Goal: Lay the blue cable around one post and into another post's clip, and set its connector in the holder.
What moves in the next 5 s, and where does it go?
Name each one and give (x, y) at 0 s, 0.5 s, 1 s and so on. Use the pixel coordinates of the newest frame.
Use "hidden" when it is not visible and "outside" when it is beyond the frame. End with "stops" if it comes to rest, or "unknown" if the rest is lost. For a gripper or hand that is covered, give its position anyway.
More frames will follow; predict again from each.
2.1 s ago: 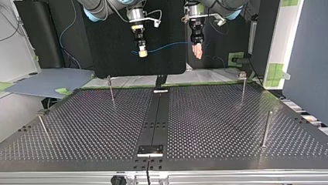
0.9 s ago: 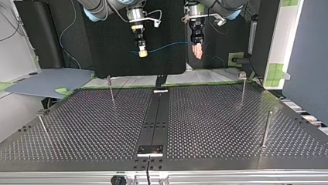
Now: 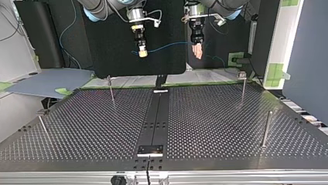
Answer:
blue cable: (182, 43) (182, 43) (182, 43) (182, 41) (182, 32) (182, 27) (183, 31) (184, 41) (184, 49) (186, 57) (193, 69)
robot's left gripper: (197, 50) (197, 50) (197, 50) (197, 50) (195, 37) (191, 30) (194, 29) (197, 38) (197, 51) (203, 63) (223, 79)
robot's right gripper: (143, 53) (143, 53) (143, 54) (143, 54) (141, 47) (141, 45) (144, 55) (140, 69) (131, 78) (133, 76) (135, 78)

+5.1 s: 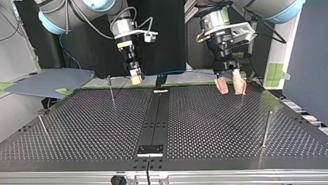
blue cable: (195, 72) (207, 83) (214, 79) (220, 80) (227, 90) (233, 96) (240, 98) (247, 100) (251, 105) (252, 111) (249, 118)
robot's left gripper: (228, 83) (262, 97) (265, 104) (271, 105) (278, 110) (302, 118) (316, 122) (308, 127) (310, 129) (309, 133) (305, 136)
robot's right gripper: (137, 79) (148, 85) (159, 89) (167, 96) (168, 97) (170, 99) (175, 105) (190, 107) (197, 114) (203, 119) (204, 124)

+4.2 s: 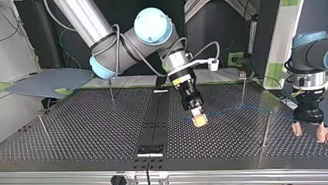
blue cable: (253, 107) (251, 114) (248, 120) (246, 127) (242, 127) (235, 130) (229, 131) (227, 125) (224, 120) (221, 113) (219, 108)
robot's left gripper: (308, 129) (306, 134) (302, 135) (293, 132) (286, 130) (282, 129) (278, 129) stops
robot's right gripper: (199, 118) (204, 122) (201, 129) (181, 145) (165, 137) (154, 131) (140, 122) (137, 109) (132, 102) (134, 87) (129, 71)

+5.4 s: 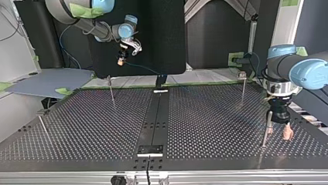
blue cable: (217, 105) (214, 105) (212, 105) (209, 105) (208, 104) (207, 104) (207, 108) (207, 113) stops
robot's left gripper: (277, 128) (277, 128) (277, 128) (276, 128) (276, 128) (275, 128) (274, 128) (273, 128) (273, 125) (267, 119) (265, 119)
robot's right gripper: (122, 62) (112, 61) (101, 64) (91, 59) (87, 51) (89, 59) (90, 68) (86, 73) stops

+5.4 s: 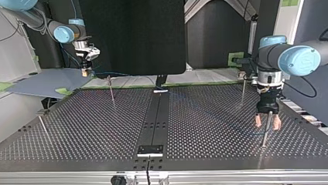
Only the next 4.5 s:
robot's left gripper: (266, 120) (266, 115) (266, 111) (269, 104) (290, 107) (303, 113) (292, 110) (284, 102) (277, 94) (275, 93)

